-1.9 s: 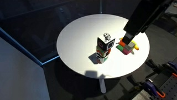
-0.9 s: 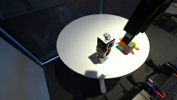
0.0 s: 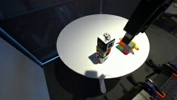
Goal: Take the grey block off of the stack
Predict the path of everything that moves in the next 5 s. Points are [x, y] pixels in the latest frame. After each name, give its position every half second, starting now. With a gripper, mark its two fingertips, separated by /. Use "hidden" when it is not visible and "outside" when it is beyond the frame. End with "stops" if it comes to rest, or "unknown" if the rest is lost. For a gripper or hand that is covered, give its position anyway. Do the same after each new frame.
gripper: [140, 32]/[126, 42] [140, 30]/[125, 39] [145, 15]/[129, 22] [151, 12]/[135, 18] [147, 15]/[133, 20] [140, 20]/[128, 24] [140, 28]/[128, 32] [139, 30]/[128, 34] [139, 30]/[128, 34] [139, 32]/[128, 36] [137, 37]/[128, 41]

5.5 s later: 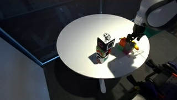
grey block: [130, 46] [130, 46] [130, 46] [130, 46] [130, 46] [130, 46] [130, 46] [130, 45] [128, 48] [125, 50] [123, 51]
gripper: [138, 41]/[128, 45] [137, 41]/[128, 46] [137, 42]/[128, 46] [137, 42]/[128, 47] [135, 42]/[127, 46] [133, 44]/[128, 47] [133, 44]/[128, 47] [133, 43]/[128, 46] [131, 46]/[126, 49] [128, 48]/[123, 51] [126, 49]/[121, 52]

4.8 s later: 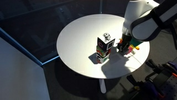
grey block: [123, 51] [122, 52] [120, 54] stops
gripper: [127, 49]/[122, 52] [125, 50]/[120, 53] [124, 52]/[119, 54] [125, 51]/[118, 56] [125, 51]/[117, 55] [125, 48]/[116, 52] [127, 47]/[118, 51] [132, 45]/[123, 50] [135, 42]/[125, 47] [137, 36]/[126, 40] [143, 32]/[130, 36]

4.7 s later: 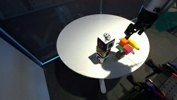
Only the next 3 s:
gripper: [139, 35]/[127, 39] [146, 30]/[132, 34] [154, 24]/[138, 28] [157, 19]/[140, 24] [157, 17]/[141, 23] stops

